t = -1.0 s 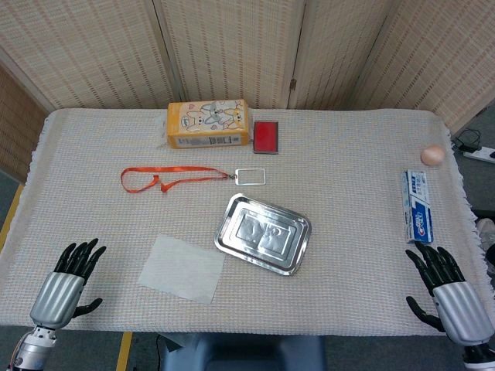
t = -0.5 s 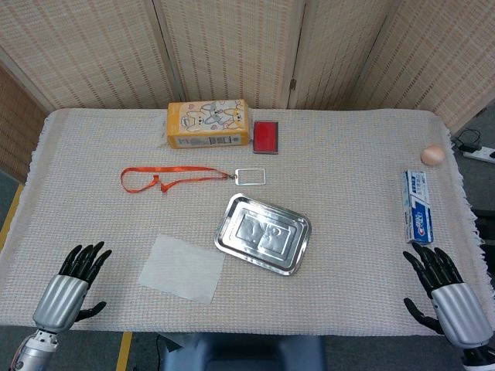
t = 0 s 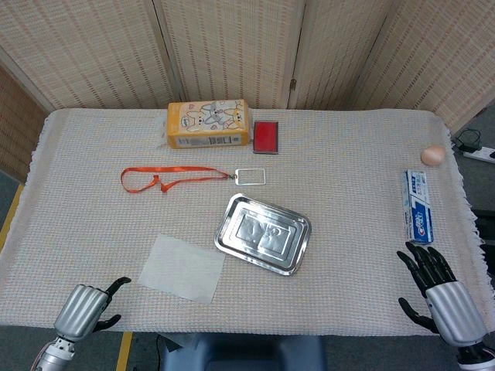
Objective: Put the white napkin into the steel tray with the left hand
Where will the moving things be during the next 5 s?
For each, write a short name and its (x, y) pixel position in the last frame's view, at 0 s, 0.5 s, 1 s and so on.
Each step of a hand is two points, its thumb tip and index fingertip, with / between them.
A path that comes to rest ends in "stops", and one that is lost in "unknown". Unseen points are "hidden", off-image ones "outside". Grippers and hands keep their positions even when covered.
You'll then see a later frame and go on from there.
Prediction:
white napkin: (183, 268) (183, 268) (183, 268) (183, 268) (186, 265) (187, 260) (190, 260) (189, 252) (208, 242) (241, 234) (244, 227)
left robot hand: (120, 316)/(130, 280) (137, 318)/(145, 286) (145, 303)/(152, 278) (155, 291)/(162, 274) (159, 287)/(166, 271) (159, 273)/(161, 267) (163, 272)/(164, 266) (167, 248)/(165, 242) (192, 229)/(190, 222) (227, 218)/(227, 212) (227, 224)/(227, 217)
right robot hand: (400, 299)/(398, 252) (402, 298)/(401, 250) (403, 297)/(401, 250) (406, 295)/(405, 248) (409, 294)/(409, 247) (409, 294)/(409, 247) (409, 294)/(409, 247) (412, 297)/(413, 248) (418, 297)/(422, 247) (430, 295)/(436, 244) (435, 296)/(443, 245)

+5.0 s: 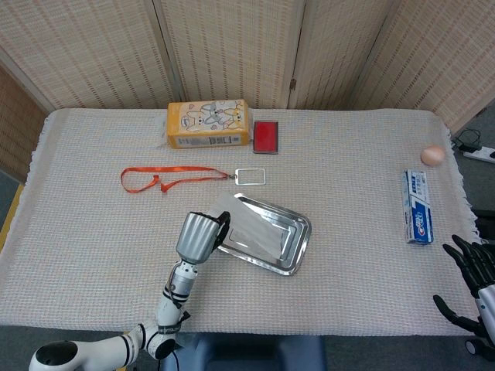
white napkin: (244, 227) (259, 263) (264, 254) (261, 240) (261, 236) (261, 236) (261, 236) (261, 236) (259, 239) (260, 236) (261, 234)
left robot hand: (227, 224)/(227, 217) (233, 269)/(234, 263) (238, 261)/(241, 254) (234, 251)/(237, 245) (234, 250)/(239, 239) (234, 252)/(243, 232) (246, 262)/(258, 242) (240, 260)/(248, 247) (237, 259)/(243, 249) (243, 259)/(246, 248) (248, 264)/(256, 250)
right robot hand: (435, 296)/(443, 245) (434, 299)/(443, 248) (444, 298)/(458, 246) (444, 298)/(457, 246) (446, 298)/(460, 246) (448, 298)/(463, 246) (447, 301)/(461, 249) stops

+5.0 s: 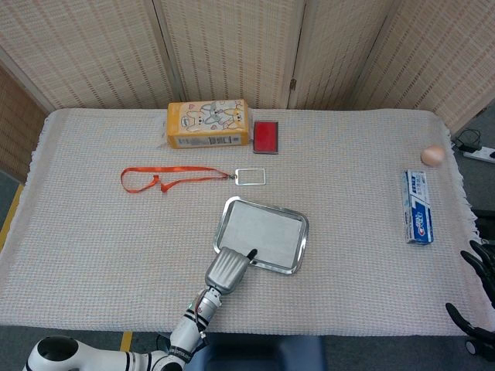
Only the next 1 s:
left robot hand: (248, 264)/(256, 250) (234, 267)/(247, 246) (145, 280)/(152, 234)
right robot hand: (447, 305)/(461, 252) (442, 304)/(453, 251) (429, 301)/(436, 250)

